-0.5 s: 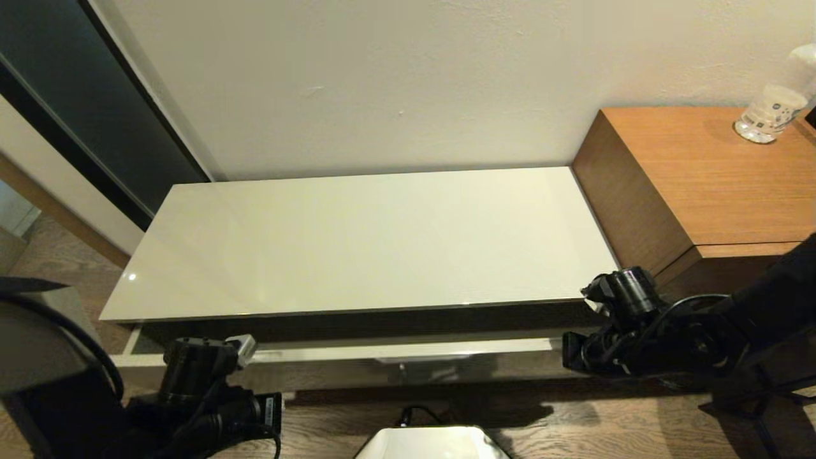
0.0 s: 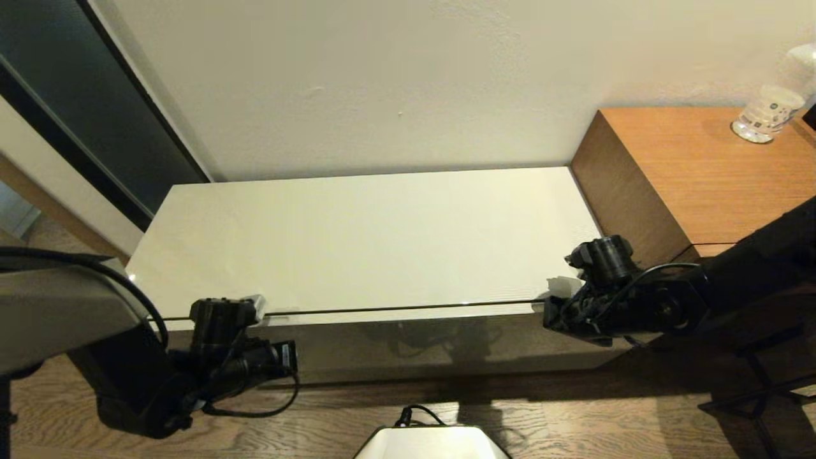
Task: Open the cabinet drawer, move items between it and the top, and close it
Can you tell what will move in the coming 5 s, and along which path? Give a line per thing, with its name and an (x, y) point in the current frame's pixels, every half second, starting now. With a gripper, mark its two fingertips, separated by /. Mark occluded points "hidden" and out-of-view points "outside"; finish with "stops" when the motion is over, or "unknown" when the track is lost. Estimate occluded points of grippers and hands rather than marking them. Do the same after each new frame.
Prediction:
robot's left gripper: (293, 358)/(295, 358) (292, 328)/(294, 328) (279, 322)/(281, 322) (237, 294)/(239, 293) (96, 405)/(99, 405) outside outside outside outside outside outside
robot's right gripper: (541, 320)/(542, 320) (535, 309)/(537, 309) (544, 299)/(545, 299) (598, 254)/(600, 254) (779, 321)/(781, 321) outside outside outside outside outside outside

